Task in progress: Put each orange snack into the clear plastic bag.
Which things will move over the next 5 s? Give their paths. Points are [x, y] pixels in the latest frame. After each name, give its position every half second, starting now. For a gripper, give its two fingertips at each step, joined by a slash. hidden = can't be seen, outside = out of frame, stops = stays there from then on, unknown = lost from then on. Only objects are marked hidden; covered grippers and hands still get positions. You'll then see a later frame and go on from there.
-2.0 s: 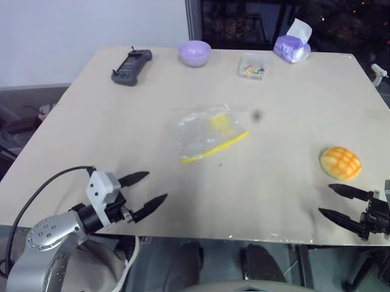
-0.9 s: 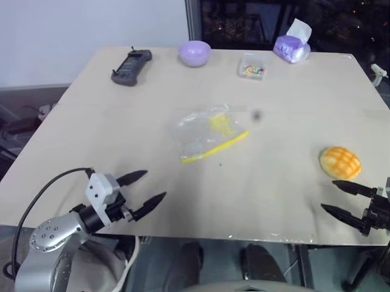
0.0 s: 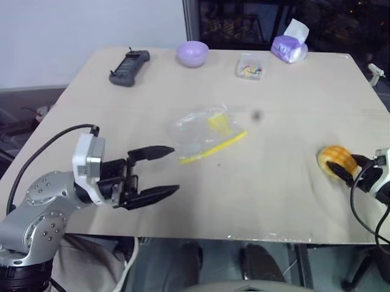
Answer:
orange bun: [338, 162] [320, 161] [299, 158] [295, 152] [299, 154] [300, 154] stops
clear plastic bag with yellow zipper: [207, 134] [204, 134] [202, 134] [204, 133] [209, 133] [216, 132] [224, 131] [226, 130] [226, 129] [230, 128] [230, 129]
left gripper: [175, 150]/[180, 186] [175, 148]/[181, 183] [174, 147]/[182, 179] [164, 139]/[179, 164] [156, 146]/[173, 151] [172, 142]/[184, 143] [190, 138]/[195, 136] [197, 140]/[200, 137] [200, 143]/[203, 141] [211, 130]/[214, 125] [211, 133]/[212, 127]
right gripper: [350, 155]/[327, 162] [332, 153]/[309, 161] [309, 150]/[289, 160] [308, 140]/[294, 156] [289, 145]/[285, 171] [288, 146]/[283, 172] [287, 146]/[281, 173] [287, 145]/[279, 171] [287, 143]/[275, 166] [287, 144]/[275, 165] [291, 139]/[278, 162]

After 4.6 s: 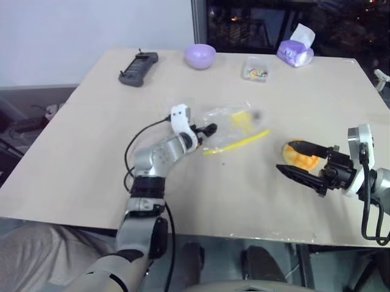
clear plastic bag with yellow zipper: [231, 128] [230, 129] [228, 129] [238, 130] [242, 130] [240, 129] [235, 127] [228, 120] [223, 118] [222, 119] [224, 114]
left gripper: [213, 130]/[217, 126] [211, 133]/[211, 128] [208, 136]/[204, 129] [212, 132]/[212, 126] [216, 122]/[219, 118] [216, 122]/[219, 119] [212, 124]/[216, 125] [210, 126]/[218, 137] [206, 128]/[215, 143] [205, 133]/[209, 141] [205, 133]/[207, 135]
right gripper: [288, 143]/[276, 165] [292, 138]/[278, 161] [297, 134]/[281, 157] [290, 135]/[275, 160] [272, 135]/[259, 162] [263, 133]/[256, 151] [260, 136]/[261, 140] [253, 129]/[253, 132] [248, 125]/[247, 128] stops

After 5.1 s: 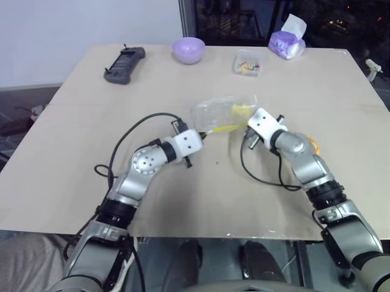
clear plastic bag with yellow zipper: [225, 114] [223, 119] [224, 120] [225, 119] [228, 120] [232, 123] [235, 126] stops
left gripper: [206, 133]/[207, 135] [204, 129]/[210, 140] [210, 130]/[214, 137] [213, 132]/[214, 134] [212, 133]/[213, 136] [215, 136]/[216, 138] [218, 136]/[219, 138] stops
right gripper: [249, 123]/[248, 125] [250, 123]/[249, 126] [250, 123]/[249, 126] [251, 121]/[245, 130] [249, 119]/[239, 134] [236, 124]/[230, 133] [230, 132]/[228, 134] [238, 131]/[237, 134] [242, 123]/[233, 139] [241, 118]/[229, 136] [241, 116]/[229, 134]

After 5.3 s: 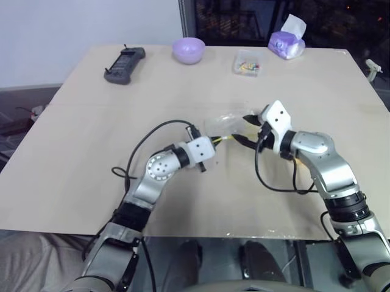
clear plastic bag with yellow zipper: [236, 126] [237, 127] [237, 127] [237, 127] [240, 126] [244, 126] [244, 127] [241, 126] [239, 126] [243, 124] [246, 122]
left gripper: [221, 137]/[222, 139] [221, 137]/[222, 139] [221, 137]/[222, 140] [221, 137]/[222, 140] [221, 137]/[222, 139] [222, 136]/[224, 139] [223, 136]/[224, 139] [232, 141]/[233, 144] [230, 139]/[231, 141] [228, 136]/[229, 138] [227, 134]/[228, 137]
right gripper: [243, 117]/[231, 134] [245, 119]/[233, 137] [248, 119]/[237, 137] [253, 119]/[241, 136] [259, 122]/[248, 138] [258, 129]/[251, 139] [250, 135]/[248, 137] [246, 127]/[244, 131] [250, 113]/[241, 138] [291, 132]/[275, 148] [313, 147]/[294, 155]

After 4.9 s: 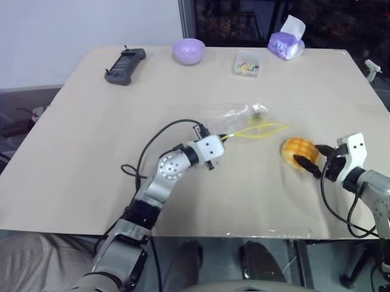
orange bun: [300, 153] [299, 155] [280, 137] [270, 143] [265, 148] [268, 142] [256, 128] [257, 128] [260, 131] [260, 131] [264, 130]
clear plastic bag with yellow zipper: [246, 122] [246, 123] [246, 123] [242, 122] [245, 122] [243, 121] [237, 119] [243, 122] [250, 127] [250, 127] [254, 127]
left gripper: [227, 134]/[228, 137] [227, 134]/[228, 137] [227, 134]/[228, 137] [227, 134]/[228, 136] [227, 134]/[229, 136] [229, 135]/[230, 138] [239, 137]/[241, 140] [243, 139]/[244, 141] stops
right gripper: [314, 146]/[293, 156] [306, 150]/[297, 154] [288, 131]/[279, 137] [278, 138]/[270, 144] [274, 142]/[266, 148] [275, 137]/[268, 141] [262, 124]/[256, 129] [273, 127]/[263, 136] [300, 133]/[285, 149] [285, 122]/[274, 144] [283, 130]/[283, 134]

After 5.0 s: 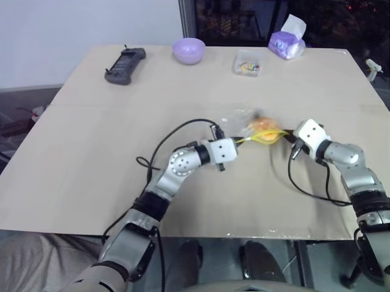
orange bun: [264, 130] [282, 88] [275, 109] [268, 131] [269, 133] [270, 134] [263, 125] [260, 121] [258, 119] [257, 128] [255, 143]
clear plastic bag with yellow zipper: [254, 127] [271, 89] [266, 108] [261, 127] [262, 128] [262, 128] [257, 123] [254, 120] [253, 117] [249, 126] [246, 146]
left gripper: [244, 137]/[245, 140] [239, 88]/[240, 92] [241, 105]/[242, 109] [243, 123]/[244, 127] [243, 123]/[244, 127] [242, 122]/[243, 126] [231, 111]/[231, 116] [225, 108]/[227, 113] [224, 105]/[225, 109] [224, 128]/[225, 131] [205, 152]/[214, 170]
right gripper: [283, 130]/[283, 134] [303, 82]/[303, 89] [277, 99]/[274, 113] [251, 116]/[246, 136] [245, 123]/[244, 128] [247, 123]/[246, 128] [263, 124]/[262, 129] [282, 122]/[280, 126] [289, 114]/[287, 119] [288, 137]/[287, 141] [311, 155]/[300, 178]

